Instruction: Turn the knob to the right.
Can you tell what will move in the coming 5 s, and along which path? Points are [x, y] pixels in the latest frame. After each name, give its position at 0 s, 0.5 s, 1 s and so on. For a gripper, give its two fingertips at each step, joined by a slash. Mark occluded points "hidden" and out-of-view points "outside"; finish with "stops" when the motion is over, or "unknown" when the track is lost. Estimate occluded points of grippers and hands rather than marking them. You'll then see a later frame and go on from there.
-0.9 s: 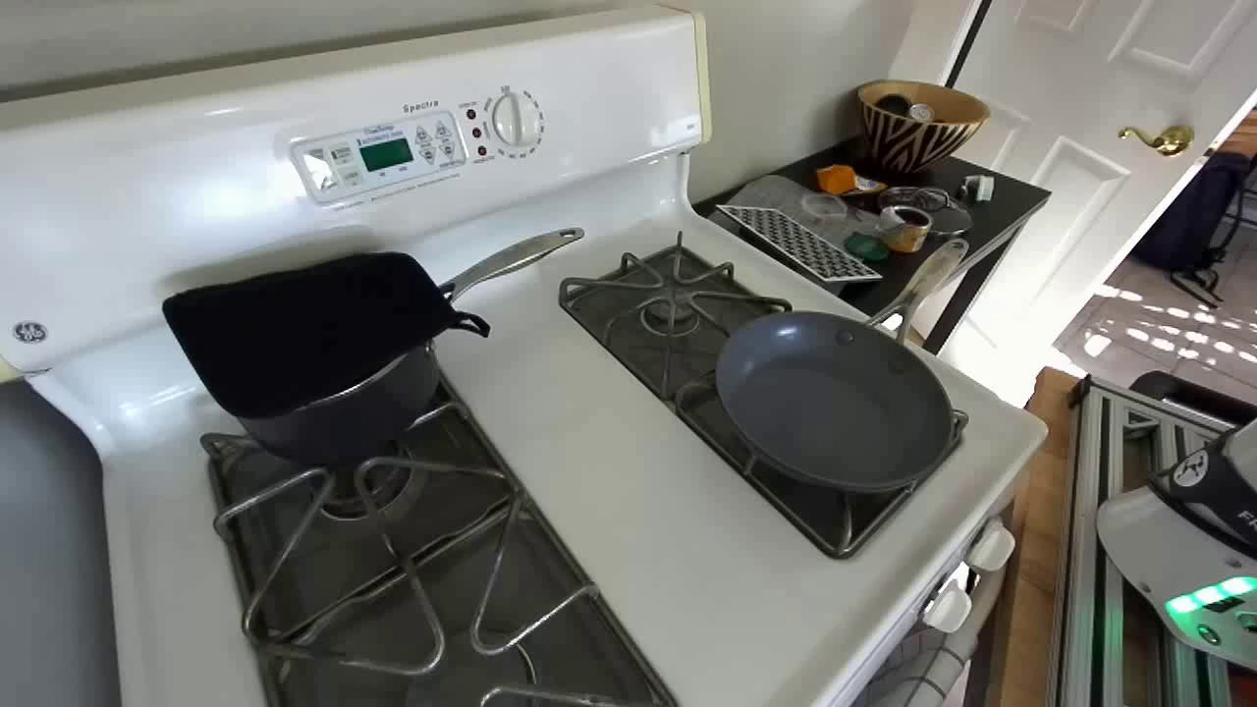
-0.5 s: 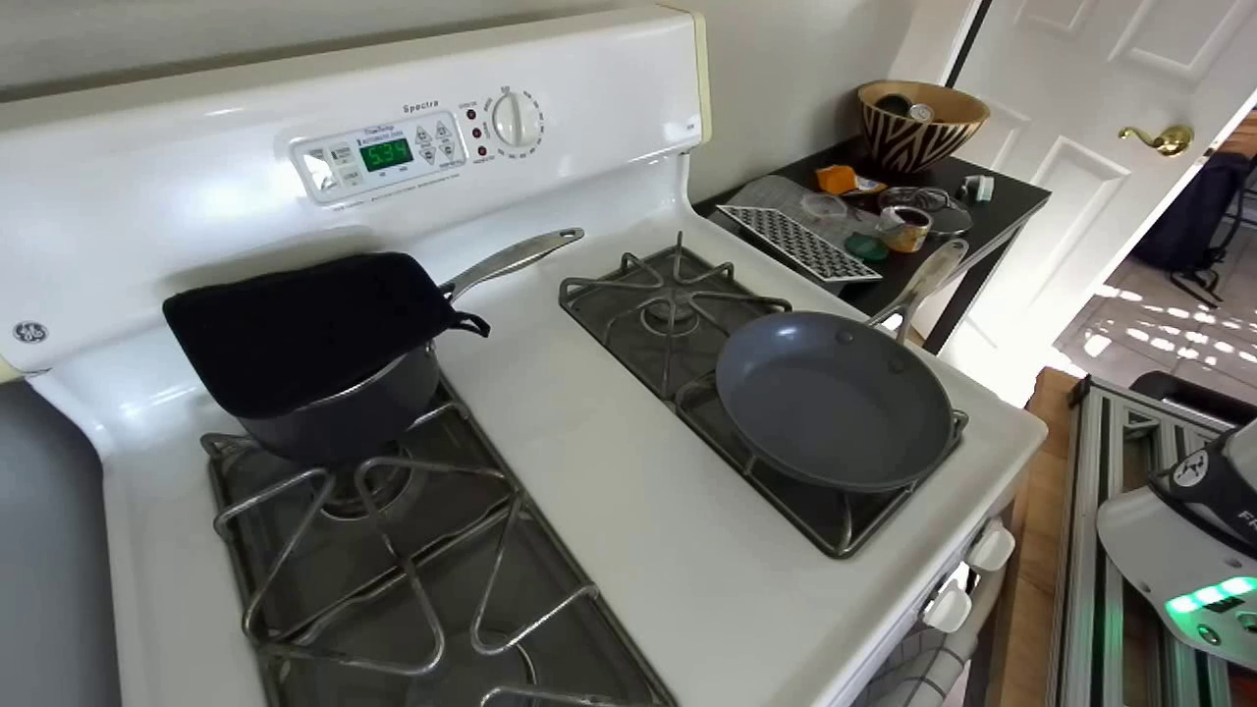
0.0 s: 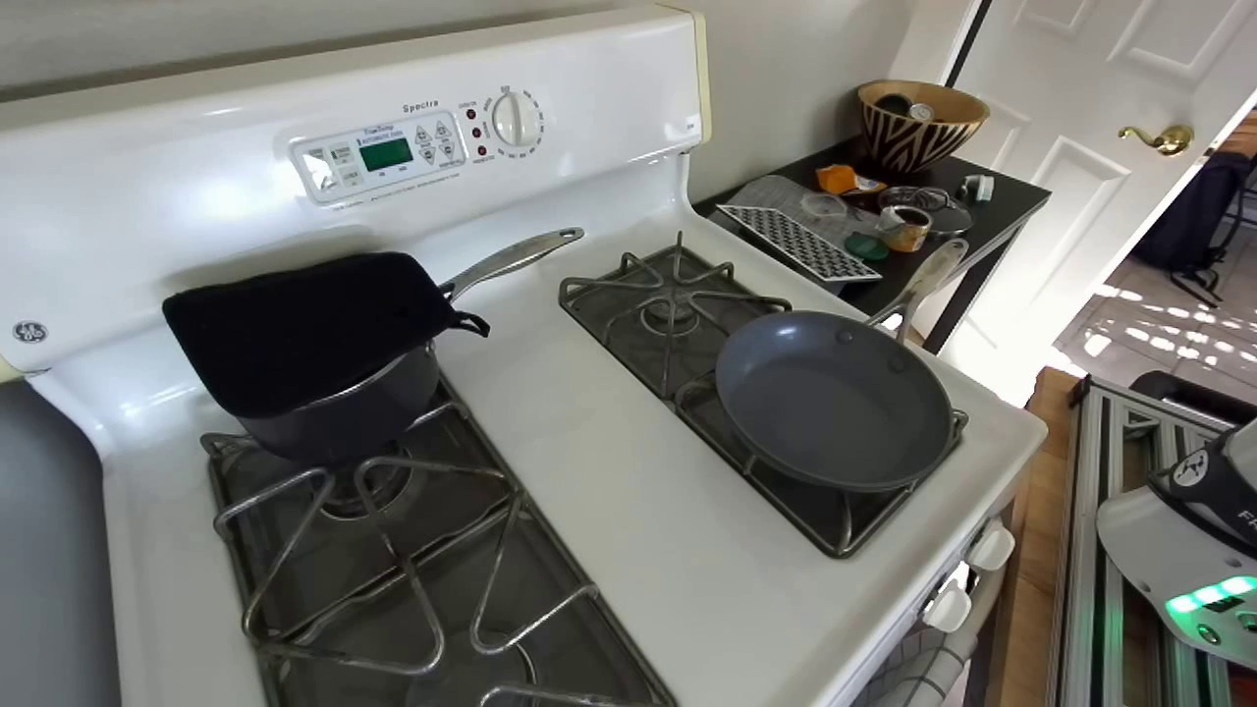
gripper: outside [766, 25]/[712, 38] [682, 59]/[620, 80] [618, 82]/[553, 106] [609, 81]/[544, 105] [590, 79]/[520, 99] [566, 97]/[515, 111] [528, 116]/[517, 119] stops

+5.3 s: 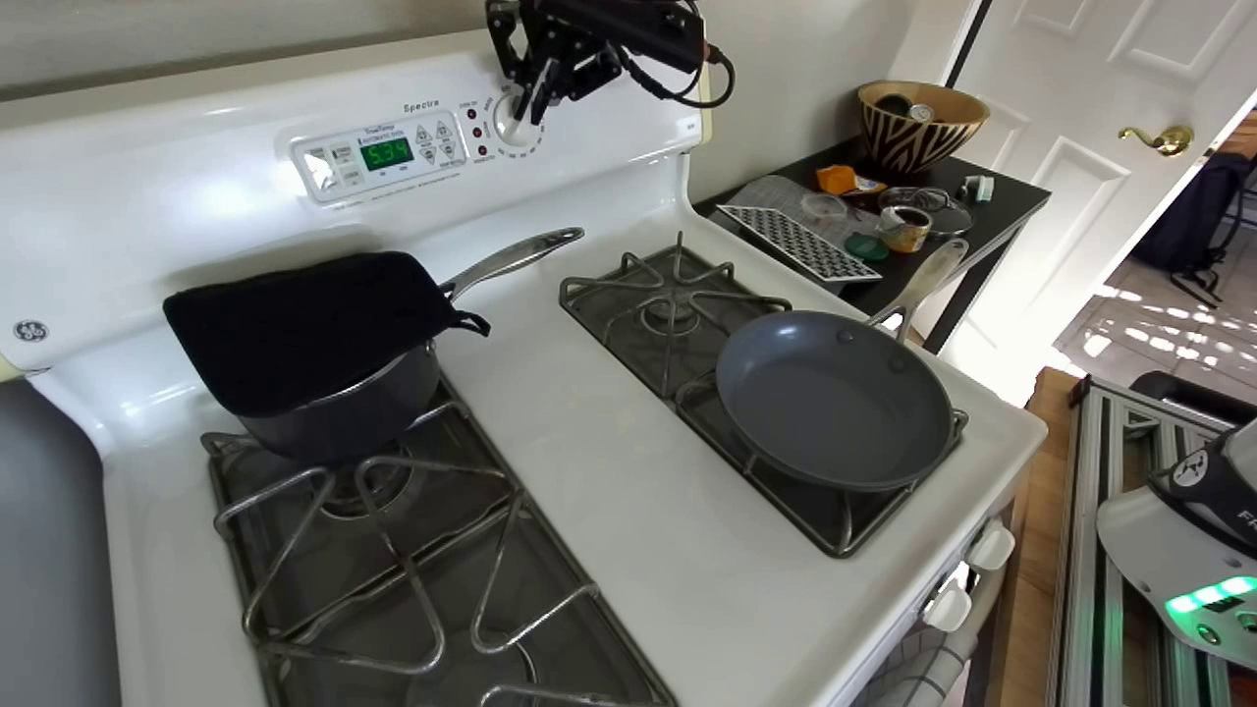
gripper: [528, 119]/[523, 118] [528, 118]/[523, 117] [528, 119]/[523, 117] [529, 119]/[524, 117] [530, 120]/[525, 117] [540, 128]/[522, 116] [580, 136]/[515, 101] [596, 94]/[516, 69] [584, 76]/[495, 68] [600, 39]/[515, 57] [607, 4]/[523, 35]

